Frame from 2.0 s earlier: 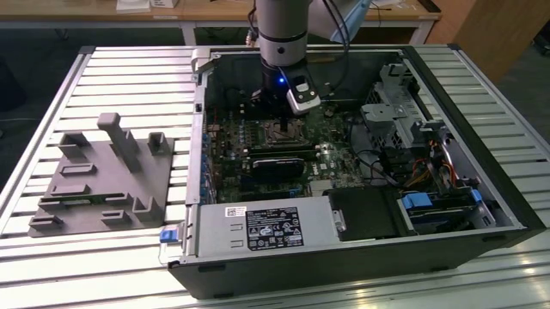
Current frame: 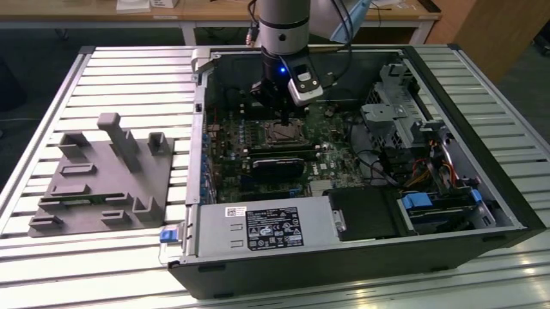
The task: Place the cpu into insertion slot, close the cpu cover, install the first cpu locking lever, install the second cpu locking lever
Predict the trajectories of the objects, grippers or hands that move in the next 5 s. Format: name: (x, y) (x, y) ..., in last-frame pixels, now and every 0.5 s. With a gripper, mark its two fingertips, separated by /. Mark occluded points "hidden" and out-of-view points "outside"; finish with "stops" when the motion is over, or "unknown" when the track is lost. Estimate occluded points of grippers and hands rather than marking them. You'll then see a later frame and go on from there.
gripper: (286, 128)/(285, 128) (286, 128)/(285, 128) (286, 128)/(285, 128) (286, 129)/(286, 129) (287, 132)/(286, 132) (288, 135)/(288, 135) (290, 139)/(290, 139) (290, 141)/(290, 141) (286, 142)/(286, 142) stops

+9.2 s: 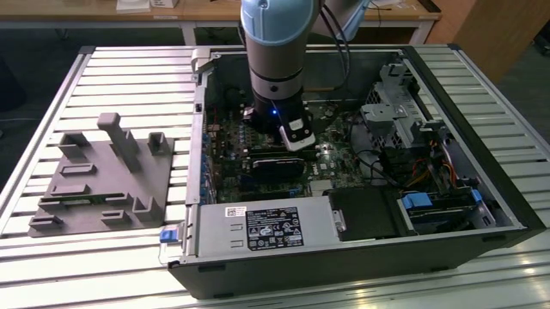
gripper: (279, 147)/(278, 147) (276, 146)/(276, 146) (274, 146)/(273, 146) (271, 146)/(271, 146) stops

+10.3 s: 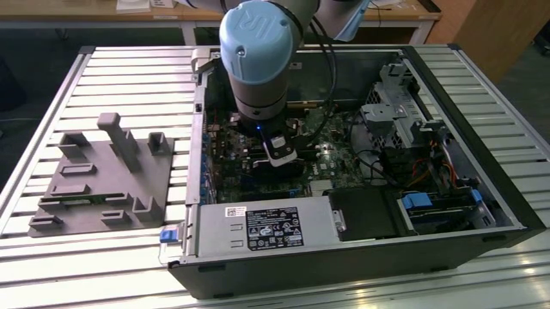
gripper: (267, 146)/(266, 146) (267, 146)/(266, 146) (267, 143)/(266, 143) (269, 142)/(268, 142) (273, 144)/(272, 144) (279, 145)/(279, 145) (284, 144)/(284, 144) (284, 138)/(283, 138) (284, 140)/(283, 140) (284, 137)/(283, 137) (287, 135)/(287, 135)

